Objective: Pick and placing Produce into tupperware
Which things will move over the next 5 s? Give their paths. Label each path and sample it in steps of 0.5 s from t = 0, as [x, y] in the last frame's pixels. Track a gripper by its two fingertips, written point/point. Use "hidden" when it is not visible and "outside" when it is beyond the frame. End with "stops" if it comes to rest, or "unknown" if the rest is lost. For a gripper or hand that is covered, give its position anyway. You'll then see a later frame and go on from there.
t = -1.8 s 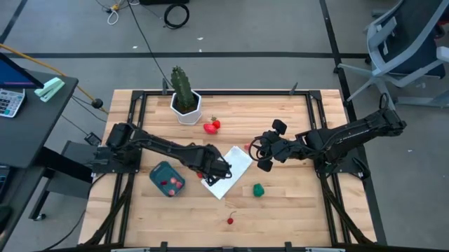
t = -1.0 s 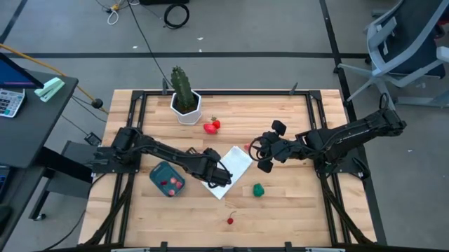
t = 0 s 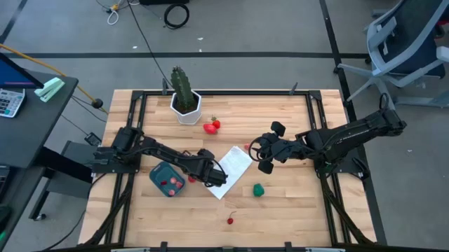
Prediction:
robot's left gripper: [197, 164]/[203, 169] [196, 168]/[202, 174] [197, 173]/[197, 173] [189, 163]/[190, 163] [173, 176]/[173, 176] [169, 171]/[169, 172] [166, 172]/[168, 174] [165, 171]/[169, 174] [186, 159]/[190, 163] [197, 141]/[199, 145] [193, 106]/[195, 110]
robot's right gripper: [252, 148]/[254, 142] [252, 148]/[254, 142] [252, 148]/[254, 141] [252, 148]/[254, 141] [252, 148]/[255, 141] [252, 148]/[255, 141] [252, 148]/[255, 141] [252, 148]/[255, 141] [252, 148]/[255, 141] [252, 145]/[255, 138] [226, 129]/[228, 123]

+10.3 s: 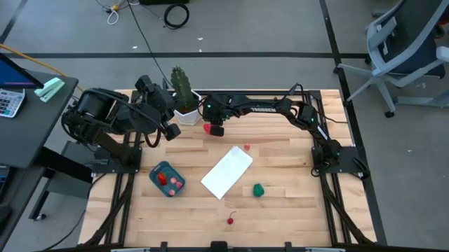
robot's right gripper: [212, 120]/[212, 117] [212, 120]/[213, 118] [217, 115]/[217, 114] [219, 119]/[217, 109] [213, 122]/[210, 114] [213, 111]/[213, 109] [215, 109]/[215, 108] [211, 100]/[211, 100] [205, 100]/[205, 100] [213, 106]/[213, 104] [212, 116]/[214, 109]

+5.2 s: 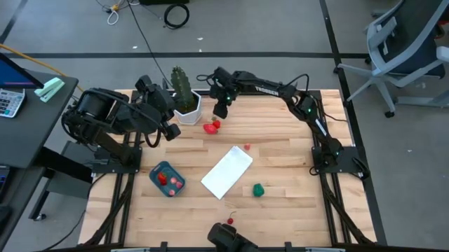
robot's left gripper: [180, 99]/[182, 102] [180, 99]/[182, 102] [180, 99]/[182, 102] [180, 99]/[182, 102] [180, 99]/[182, 102] [180, 99]/[182, 102] [189, 113]/[190, 114] [204, 123]/[205, 125] [215, 116]/[218, 121] [210, 121]/[209, 130] [211, 124]/[209, 135]
robot's right gripper: [214, 115]/[216, 108] [213, 118]/[215, 111] [215, 119]/[217, 112] [217, 118]/[219, 111] [221, 122]/[223, 116] [218, 124]/[218, 124] [231, 146]/[231, 146] [257, 148]/[257, 147] [262, 159]/[262, 158] stops

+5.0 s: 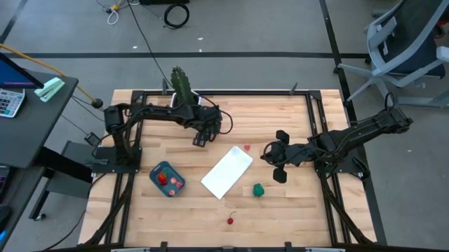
large pinkish-red fruit: hidden hidden hidden hidden [190, 147] [175, 171] [168, 185] [167, 185] hidden hidden [168, 181]
robot's left gripper: [211, 124]/[209, 135] [213, 123]/[210, 134] [213, 126]/[211, 136] [212, 130]/[211, 140] [187, 142]/[189, 152] [174, 169]/[177, 181] [169, 180]/[174, 192] [160, 179]/[165, 189] [168, 181]/[171, 193] [161, 176]/[164, 188] [194, 163]/[195, 176]

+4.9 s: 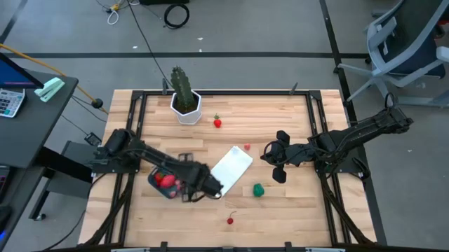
robot's left gripper: [184, 172]/[186, 185] [218, 141]/[223, 152] [213, 116]/[223, 121] [215, 110]/[224, 114] [216, 111]/[224, 115] [216, 110]/[224, 115] [222, 105]/[230, 110] [229, 118]/[237, 123] [223, 123]/[230, 127] [226, 128]/[227, 128] [223, 118]/[223, 118]

